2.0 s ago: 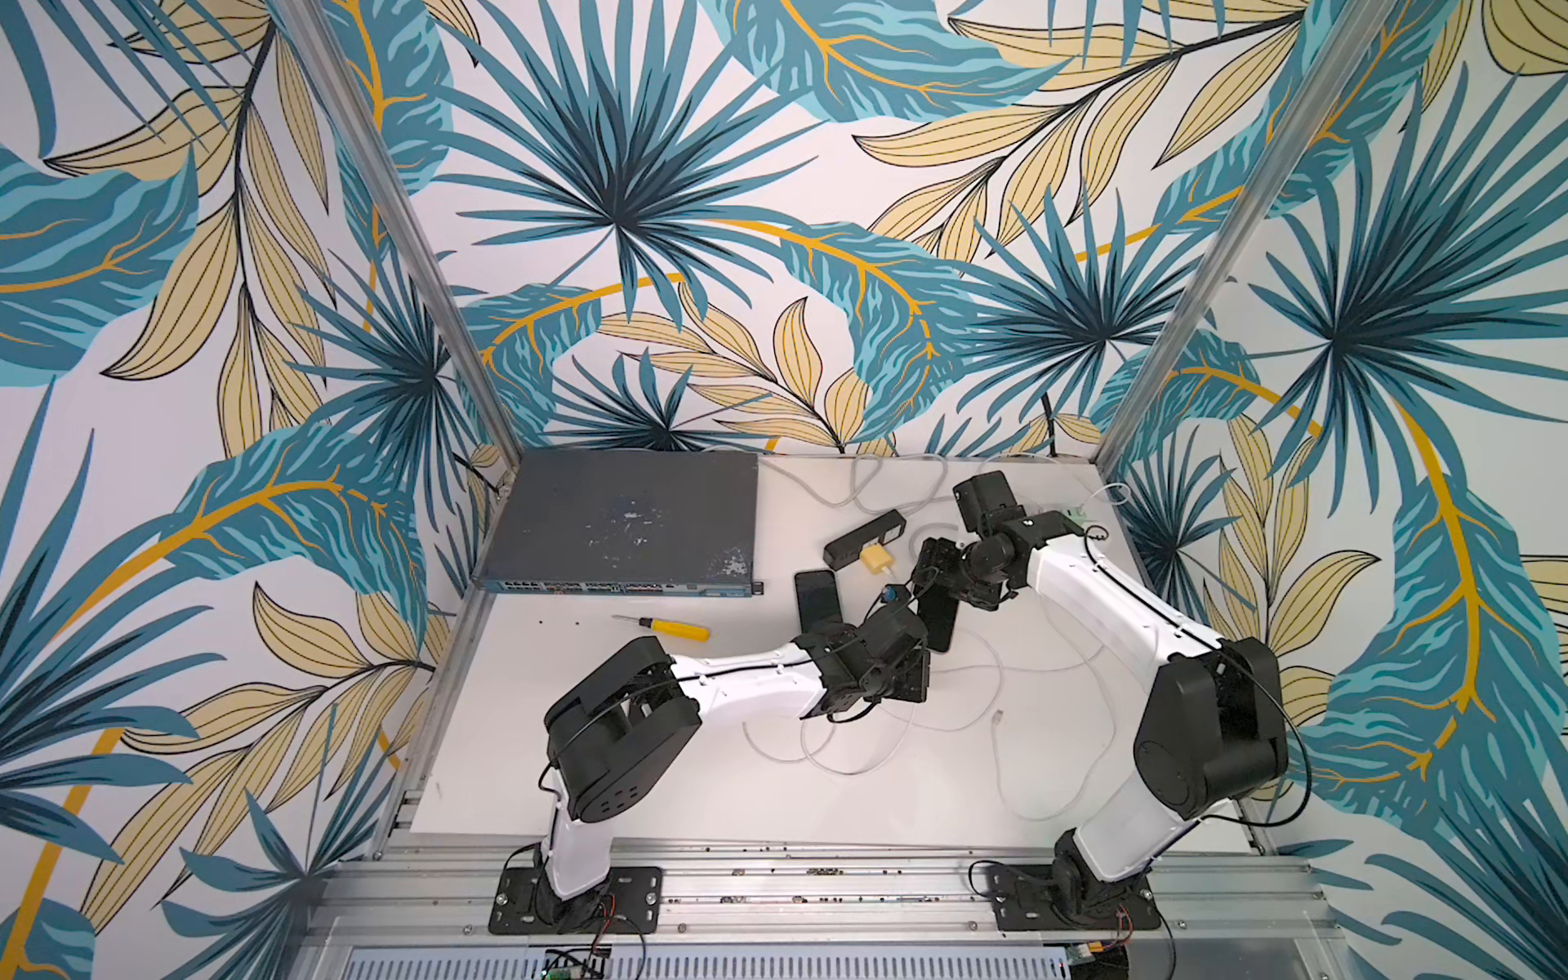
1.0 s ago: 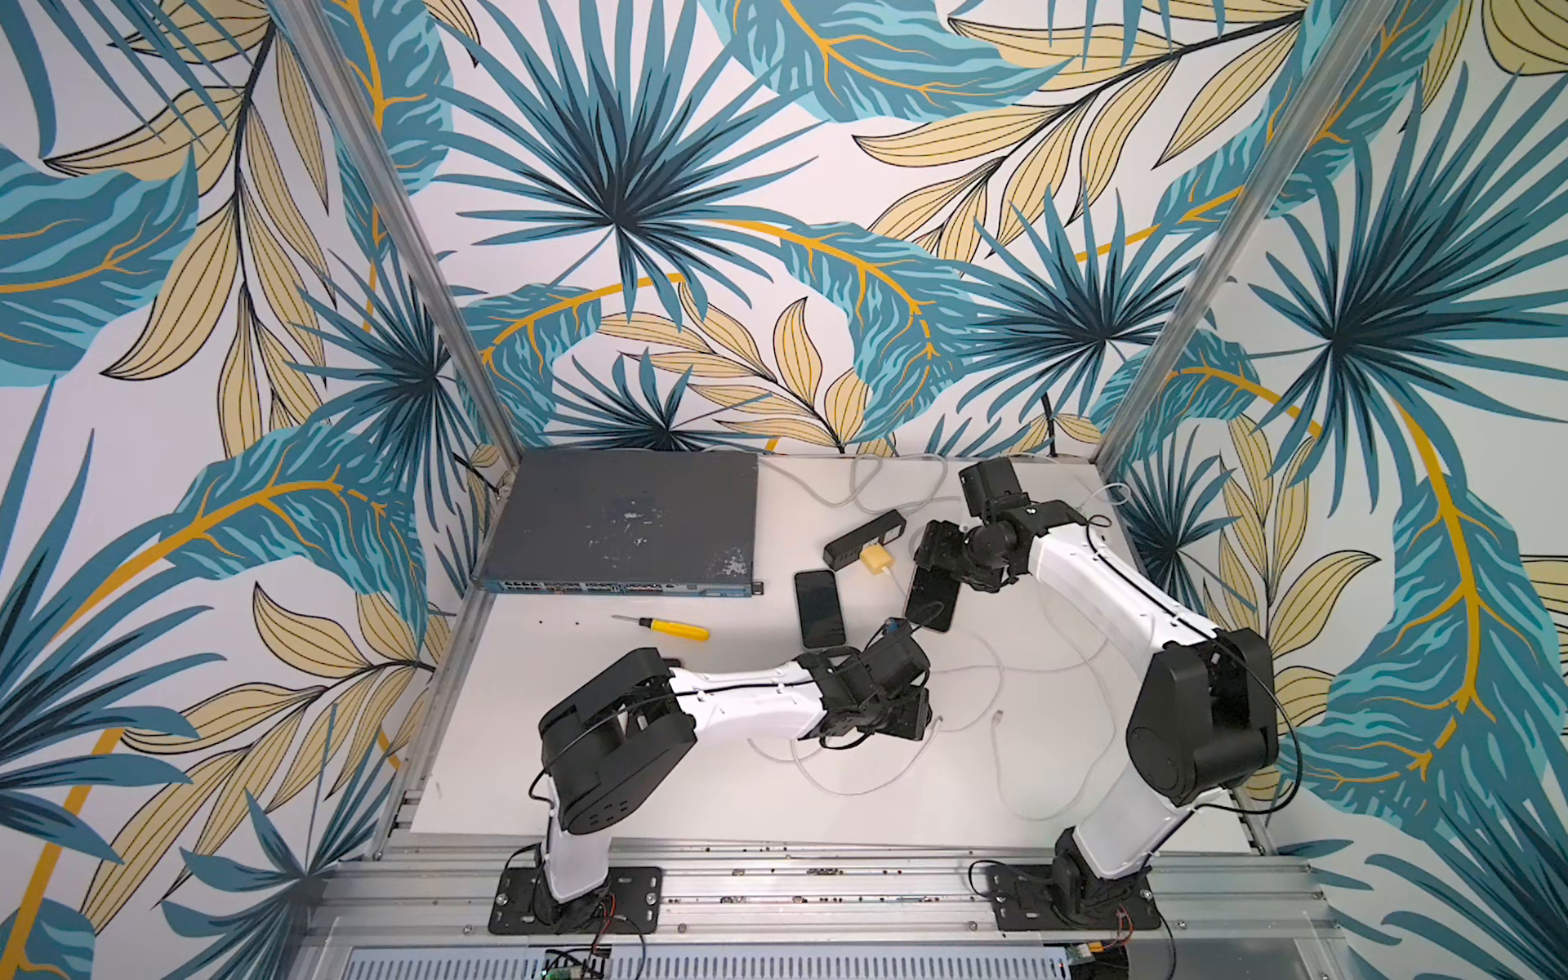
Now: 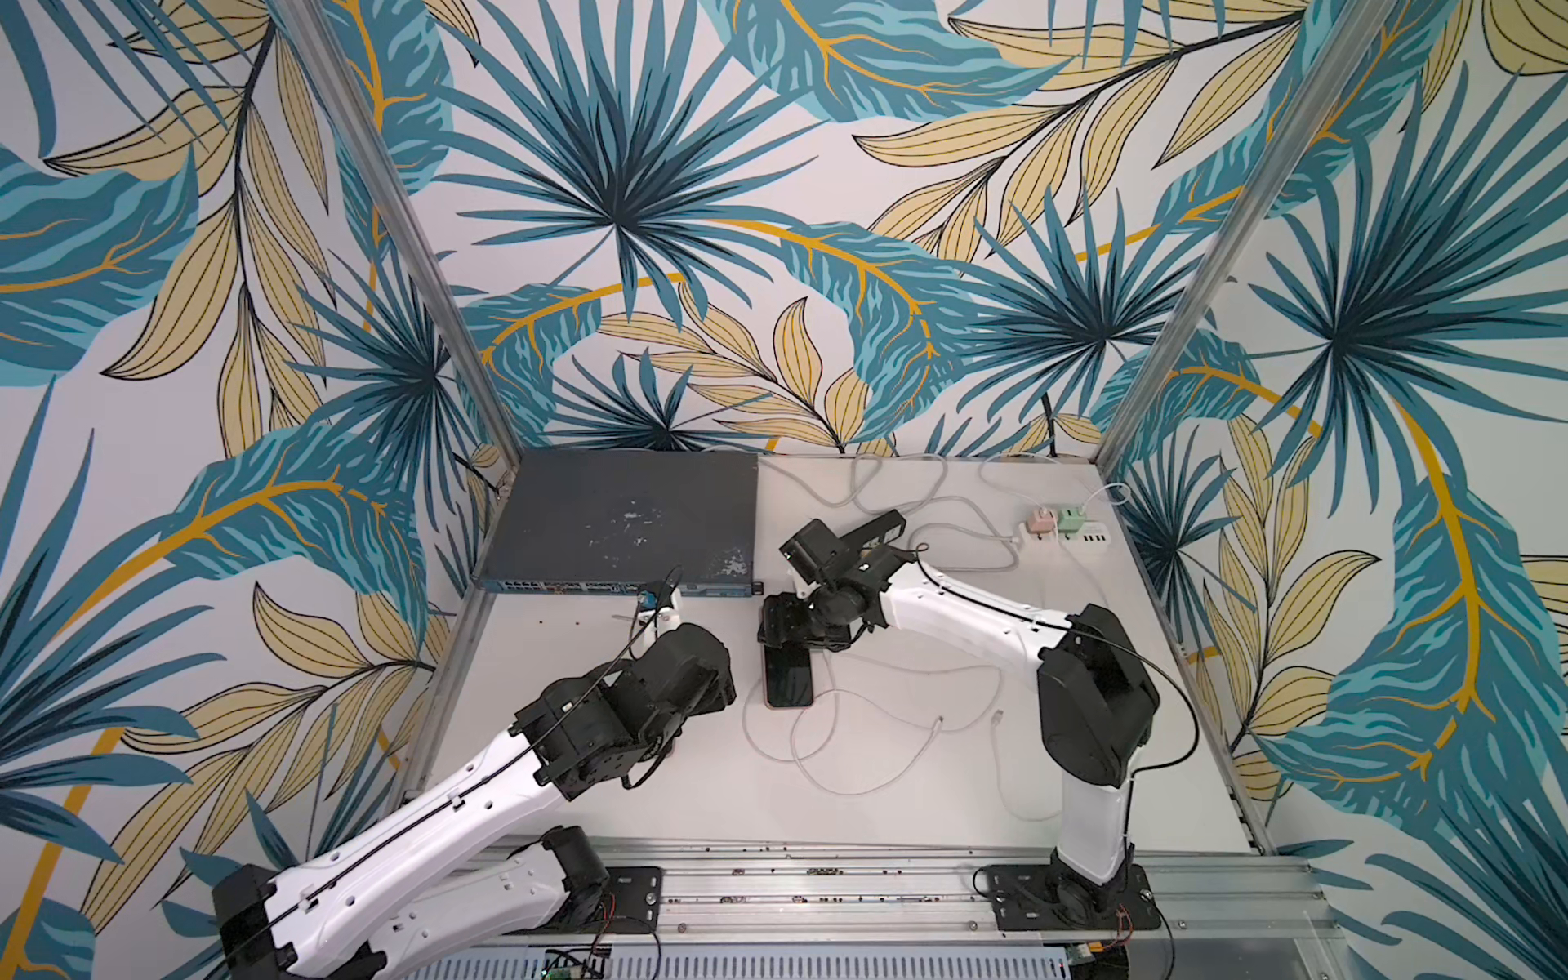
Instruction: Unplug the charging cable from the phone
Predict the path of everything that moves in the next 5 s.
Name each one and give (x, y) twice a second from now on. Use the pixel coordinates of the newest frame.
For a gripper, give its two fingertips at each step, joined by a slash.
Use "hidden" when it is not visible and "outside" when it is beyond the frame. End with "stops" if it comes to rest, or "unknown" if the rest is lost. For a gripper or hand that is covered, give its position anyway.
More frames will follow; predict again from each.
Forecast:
black phone with pink case: (789, 666) (713, 686) (710, 698) (710, 699) (708, 701) (700, 699) stops
robot's left gripper: (679, 666)/(727, 656) (615, 668)/(664, 650) (615, 669)/(664, 651) (617, 667)/(665, 649) (620, 665)/(668, 648) (622, 665)/(669, 648) (623, 665)/(670, 648) (626, 668)/(673, 651) (645, 676)/(692, 660) (693, 701)/(740, 691) (695, 702)/(742, 691)
robot's right gripper: (761, 637)/(806, 640) (685, 661)/(732, 663) (686, 678)/(733, 682) (685, 678)/(732, 682) (682, 679)/(733, 683) (683, 692)/(731, 696) (670, 690)/(718, 693) (725, 675)/(774, 674) (762, 649)/(813, 642) (791, 583)/(846, 580) (795, 595)/(849, 591)

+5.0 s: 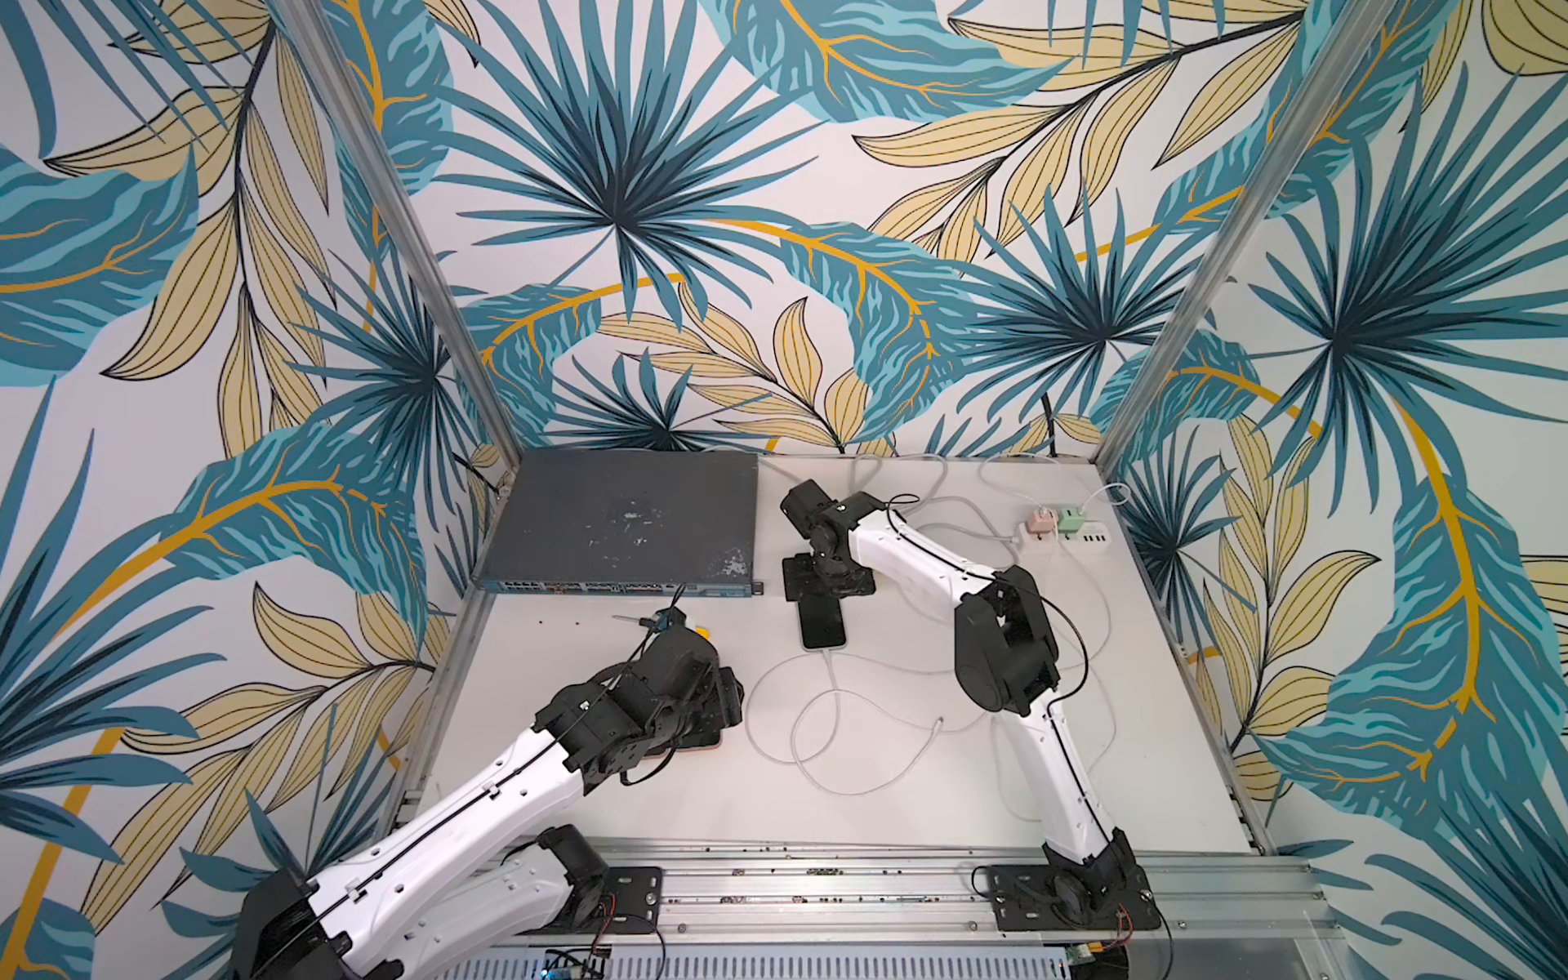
black phone with pale case: (818, 608) (818, 608) (818, 608) (818, 608) (820, 600) (828, 588) (831, 576) (831, 576) (833, 573) (845, 563) (855, 557)
white charging cable: (902, 708) (902, 708) (902, 708) (902, 708) (902, 708) (904, 708) (904, 708) (904, 708) (907, 711) (915, 725) (919, 737)
robot's left gripper: (695, 703)/(742, 692) (699, 702)/(745, 691) (701, 704)/(746, 693) (712, 706)/(757, 697) (748, 703)/(792, 698) (802, 680)/(840, 677) (823, 663)/(855, 659) (831, 657)/(847, 655) (845, 658)/(847, 657) (867, 681)/(870, 681) (858, 682)/(891, 682)
robot's right gripper: (795, 595)/(849, 591) (793, 606)/(845, 600) (795, 607)/(840, 601) (795, 606)/(837, 601) (797, 589)/(841, 583) (800, 575)/(845, 570) (800, 567)/(846, 563) (797, 565)/(843, 562) (803, 562)/(848, 560) (822, 549)/(867, 550) (833, 542)/(878, 545)

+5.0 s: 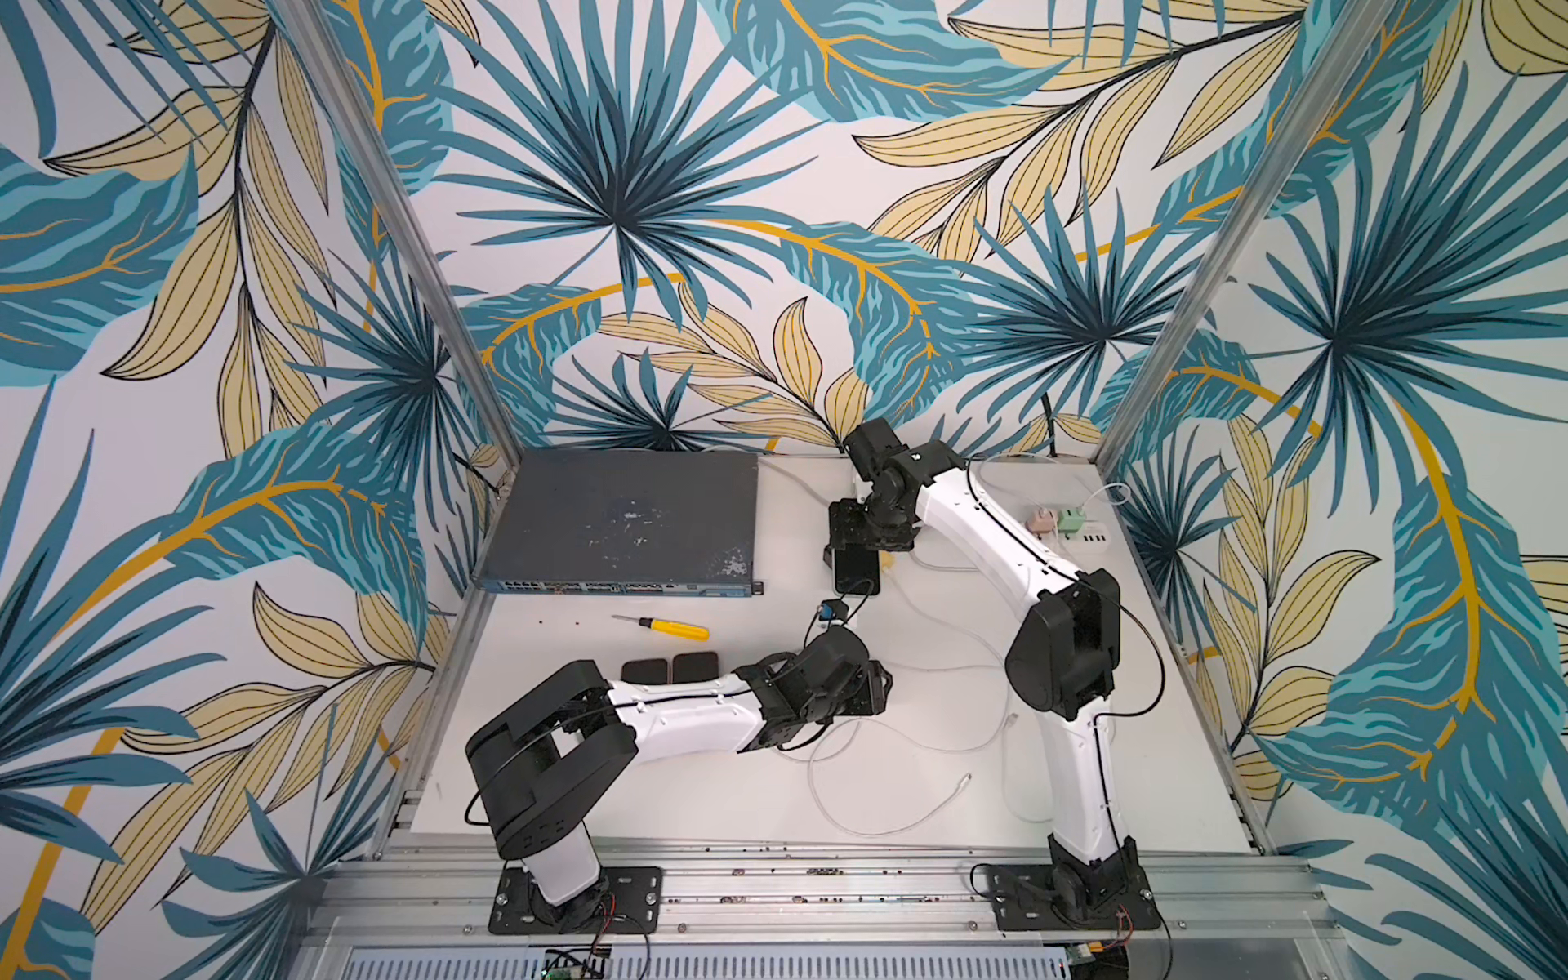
black phone with pale case: (855, 556) (860, 568) (855, 576) (856, 573) (858, 568) (836, 577) (773, 657) (764, 691) (761, 692) stops
white charging cable: (867, 684) (867, 686) (867, 686) (874, 682) (902, 668) stops
robot's left gripper: (859, 682)/(892, 681) (783, 694)/(820, 688) (730, 730)/(760, 724) (774, 710)/(776, 710) (839, 703)/(846, 703) (812, 678)/(845, 677) (680, 698)/(715, 688) (660, 707)/(697, 697) stops
robot's right gripper: (832, 543)/(877, 545) (837, 554)/(882, 557) (832, 561)/(877, 562) (830, 560)/(875, 561) (835, 553)/(880, 555) (814, 553)/(860, 554) (741, 648)/(788, 640) (738, 684)/(784, 680) (736, 685)/(783, 682) (724, 685)/(774, 684) (746, 666)/(796, 669)

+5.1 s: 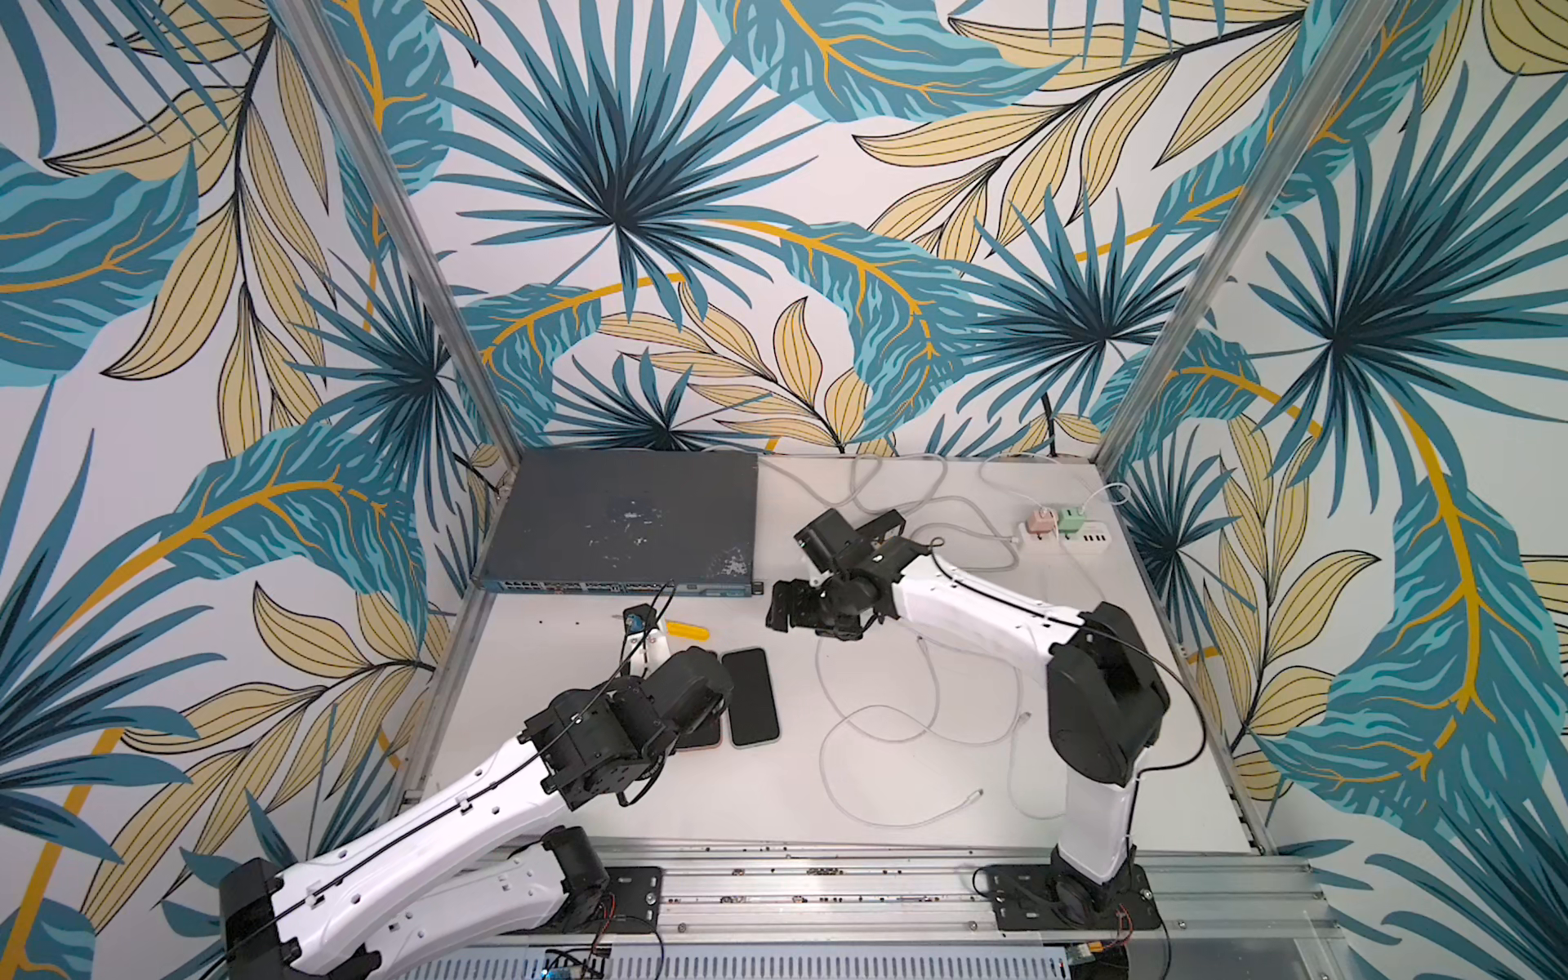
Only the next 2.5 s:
robot's left gripper: (664, 690)/(705, 678) (646, 620)/(717, 603) (610, 589)/(679, 581) (576, 602)/(640, 601) (595, 593)/(657, 597) (587, 577)/(650, 577)
robot's right gripper: (767, 623)/(818, 630) (916, 522)/(972, 542) (1004, 529)/(1064, 555) (1059, 536)/(1123, 565) (1061, 582)/(1128, 610) (1040, 584)/(1106, 602)

